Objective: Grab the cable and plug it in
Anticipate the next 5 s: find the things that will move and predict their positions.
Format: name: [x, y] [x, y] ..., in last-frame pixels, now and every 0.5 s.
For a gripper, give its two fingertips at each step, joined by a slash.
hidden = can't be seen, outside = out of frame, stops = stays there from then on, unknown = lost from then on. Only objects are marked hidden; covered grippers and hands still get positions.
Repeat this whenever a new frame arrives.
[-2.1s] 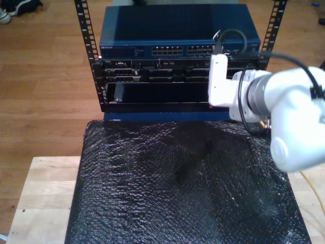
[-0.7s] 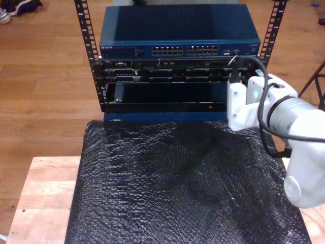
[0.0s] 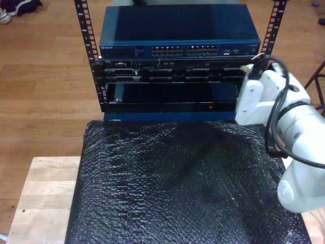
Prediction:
yellow ethernet cable: [282, 147] [283, 145] [284, 142] [282, 141] [280, 140] [277, 139] [273, 138] [270, 137] [268, 136] stops
robot's right gripper: [256, 73]/[257, 69] [254, 69]/[255, 65] [242, 59]/[243, 56] [222, 53]/[224, 49] [232, 55]/[233, 52] [231, 58]/[232, 55] [225, 59]/[226, 56] [221, 57]/[222, 53] stops

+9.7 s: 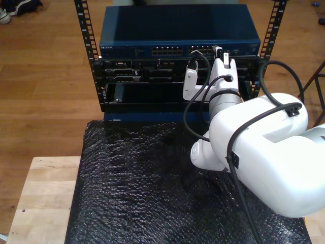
robot's right gripper: [220, 55]/[220, 52] [220, 55]/[220, 52] [219, 56]/[219, 53] [218, 53]/[218, 50] [217, 55]/[218, 52] [217, 54]/[218, 51] [217, 53]/[218, 50] [217, 52]/[218, 49] [220, 58]/[222, 48] [219, 85]/[221, 62] [257, 107]/[254, 80]

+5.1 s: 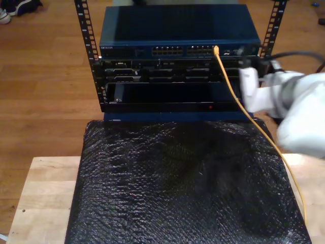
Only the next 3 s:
robot's right gripper: [275, 112]/[270, 84] outside outside outside outside outside outside

